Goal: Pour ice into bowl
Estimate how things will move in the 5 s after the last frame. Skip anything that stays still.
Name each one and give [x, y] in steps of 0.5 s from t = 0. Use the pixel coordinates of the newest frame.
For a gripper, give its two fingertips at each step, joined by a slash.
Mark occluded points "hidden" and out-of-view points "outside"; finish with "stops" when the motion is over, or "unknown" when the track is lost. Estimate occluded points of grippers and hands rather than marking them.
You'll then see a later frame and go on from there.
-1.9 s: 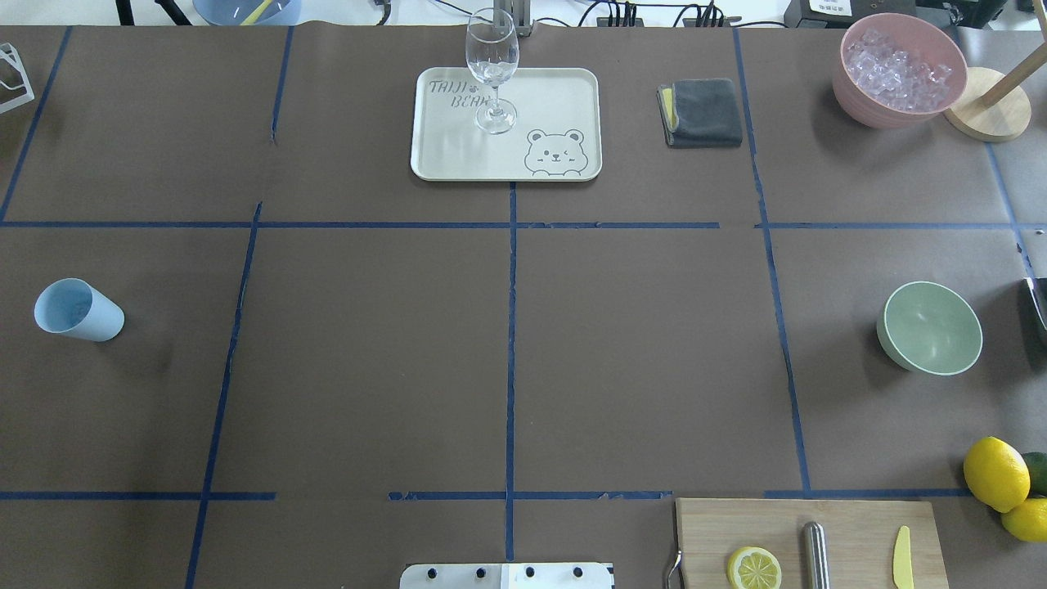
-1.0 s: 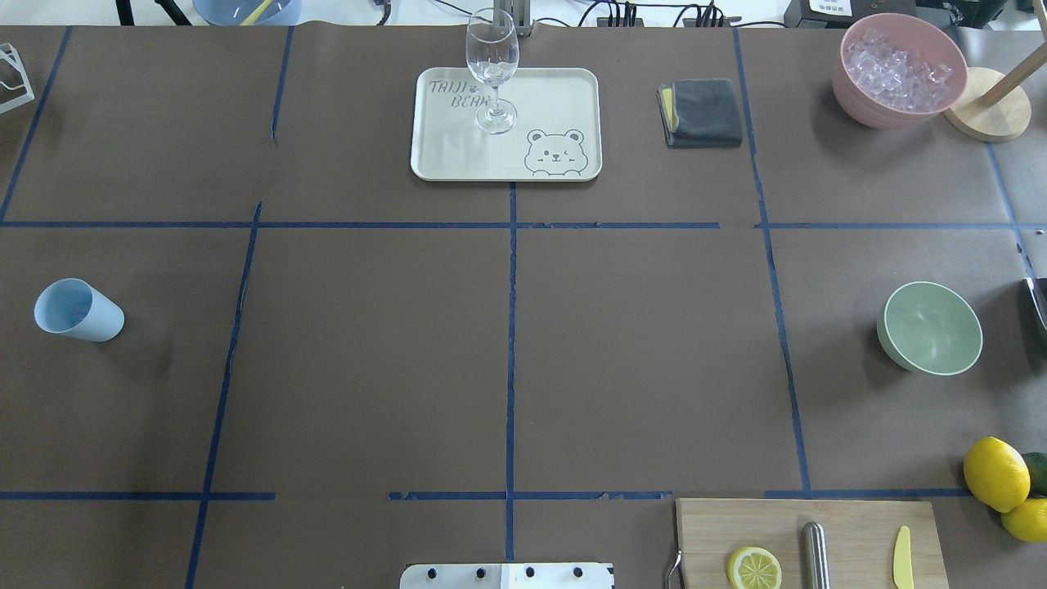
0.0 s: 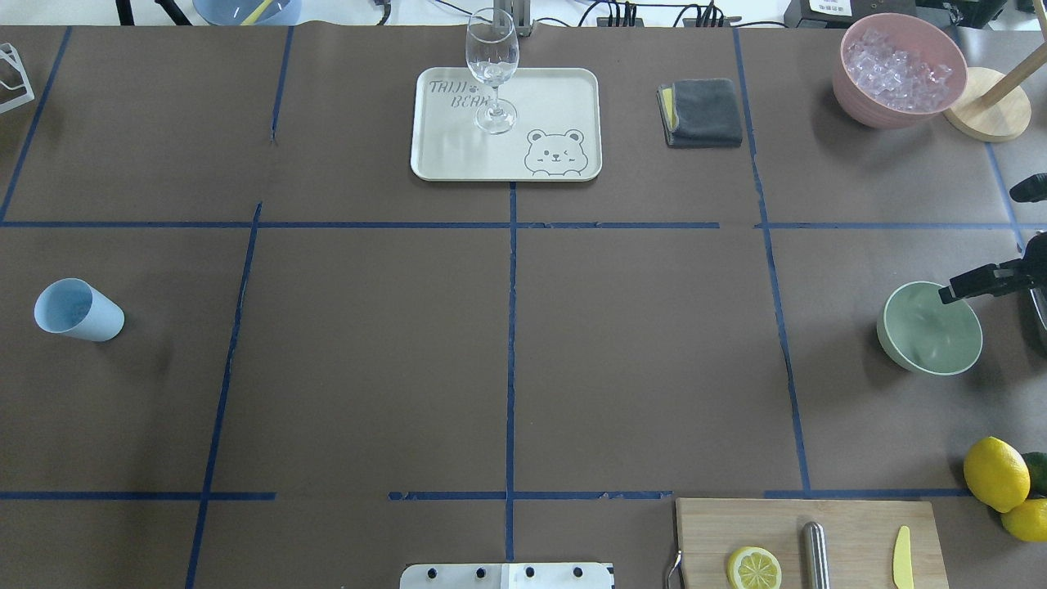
green bowl: [929, 329] [901, 310] [874, 292] [719, 261] [586, 278] [453, 296] [356, 309] stops
robot's right gripper: [944, 297]/[995, 290] [954, 309]/[966, 307] [927, 294]/[929, 294] [746, 258]/[748, 259] [523, 277]/[526, 277] [407, 298]/[410, 298] [398, 307]/[409, 309] [450, 242]/[508, 250] [692, 200]/[751, 191] [975, 210]/[1030, 187] outside

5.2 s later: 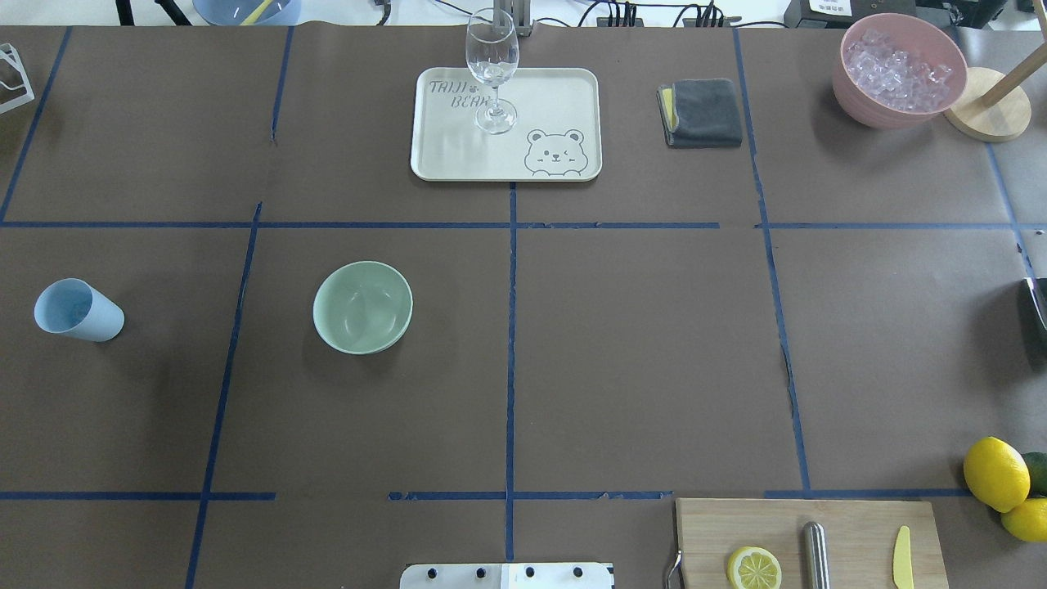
robot's left gripper: outside outside/[4, 205] [15, 257]/[71, 274] [8, 298]/[70, 312] [28, 333]/[89, 342] [37, 331]/[98, 335] [43, 310]/[104, 310] [54, 302]/[115, 302] [63, 301]/[123, 301] [71, 300]/[128, 300] [78, 298]/[127, 298]

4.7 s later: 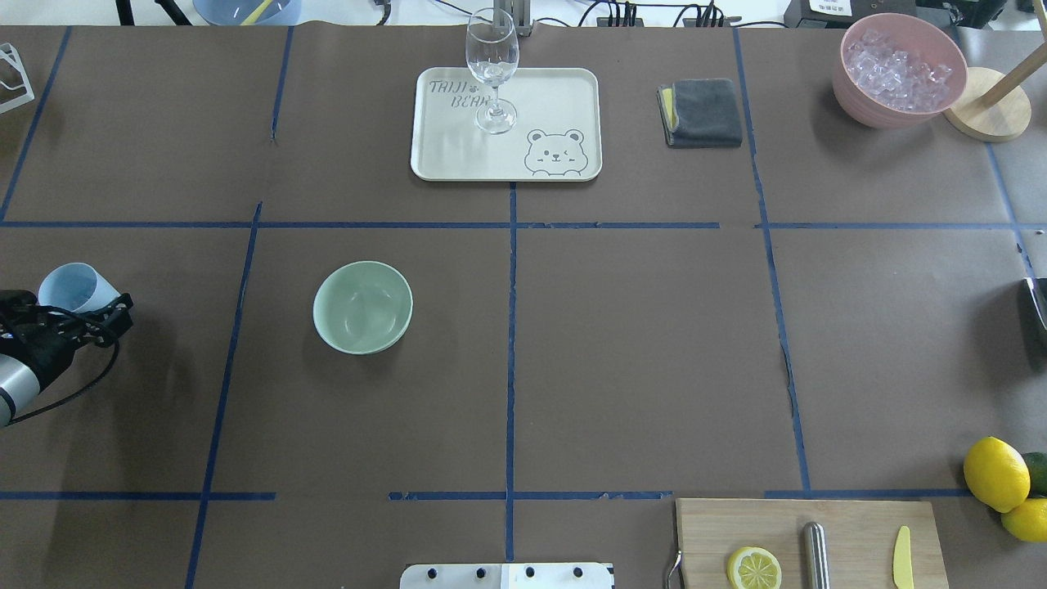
light blue cup: [82, 293] [85, 290] [102, 275] [122, 270] [140, 264] [185, 267] [241, 276] [280, 281] [292, 280] [303, 276] [303, 274]
clear ice cubes: hidden hidden hidden [134, 280] [144, 271] [187, 273] [241, 282] [280, 291] [296, 299] [343, 305] [348, 312]
robot's left gripper: [74, 299]/[128, 299] [84, 296]/[126, 297] [102, 280]/[145, 286] [127, 270]/[169, 281] [132, 260]/[176, 278] [184, 242]/[227, 268] [219, 244]/[252, 276] [268, 257]/[288, 290] [279, 250]/[286, 283] [301, 248]/[294, 278] [304, 246]/[292, 274]

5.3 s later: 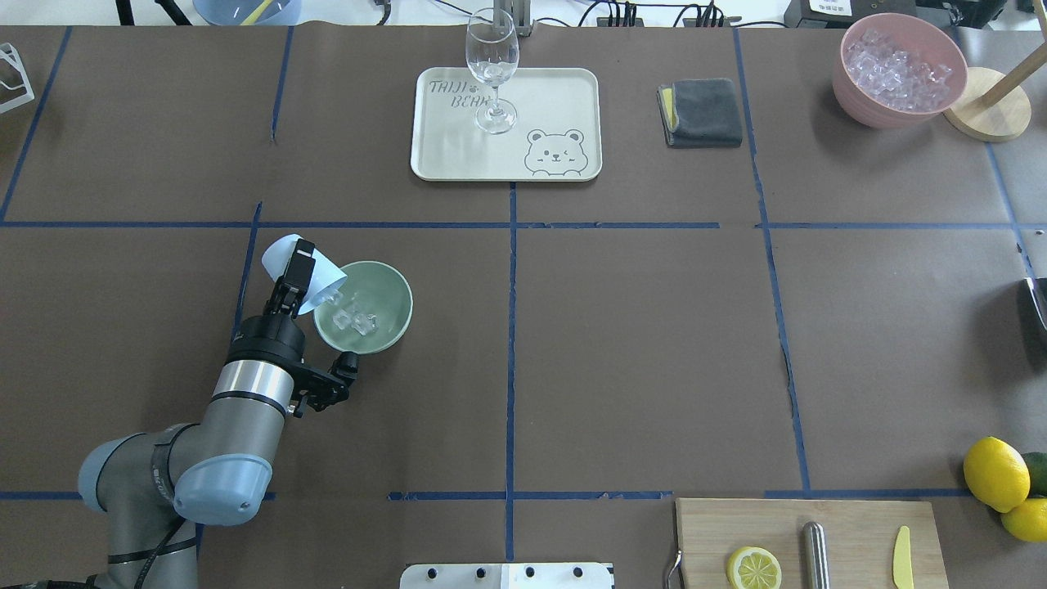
light blue cup: [303, 273] [303, 272] [303, 270] [304, 285] [298, 299] [280, 302] [207, 293] [102, 279] [74, 286] stops
clear ice cubes: [352, 316] [372, 314] stops
robot's left gripper: [306, 246]/[290, 272] [309, 246]/[288, 270] [306, 241]/[289, 267] [295, 251]/[303, 283] [294, 276]/[326, 315] [291, 285]/[329, 313] [199, 283]/[239, 302] [92, 273]/[136, 283] [73, 285]/[117, 292] stops

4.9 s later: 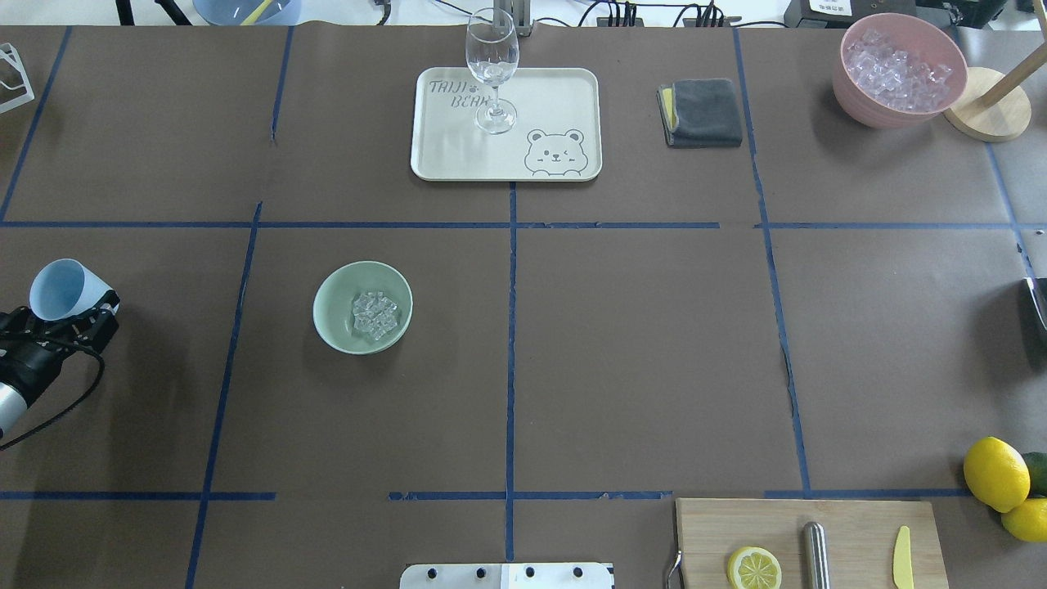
robot's left gripper: [71, 292]/[114, 295] [60, 296]/[118, 300] [56, 292]/[115, 299] [25, 266]/[89, 280] outside/[41, 253] outside outside outside outside outside outside
robot's right gripper: outside outside outside outside outside [980, 216]/[1029, 204] [835, 234]/[892, 226] [674, 283]/[737, 278] [503, 316]/[569, 314] [398, 303]/[458, 304] [383, 301]/[432, 302]

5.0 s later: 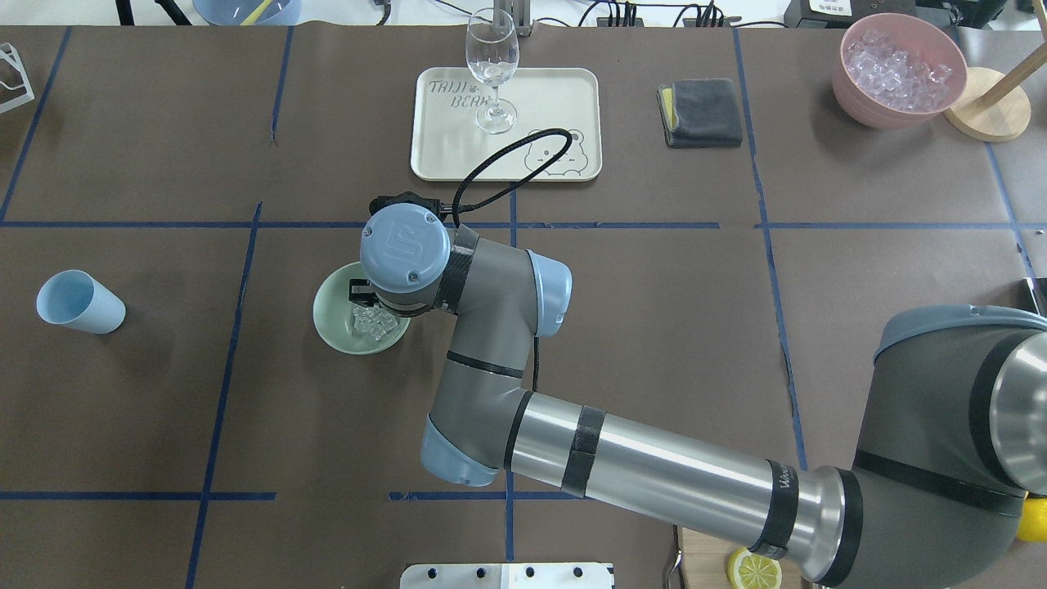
green bowl: [362, 308] [372, 302] [505, 273] [639, 243] [747, 267] [851, 301] [900, 317] stops
clear ice cubes: [375, 314] [379, 312] [504, 282] [628, 253] [733, 276] [834, 309] [882, 325] stops
robot's right gripper: [384, 302]/[431, 302] [404, 302]/[407, 302] [474, 270]/[477, 270] [657, 229]/[660, 228] [861, 260]/[863, 259] [917, 291]/[919, 290] [925, 300]/[928, 298] [961, 276]/[992, 265] outside outside outside

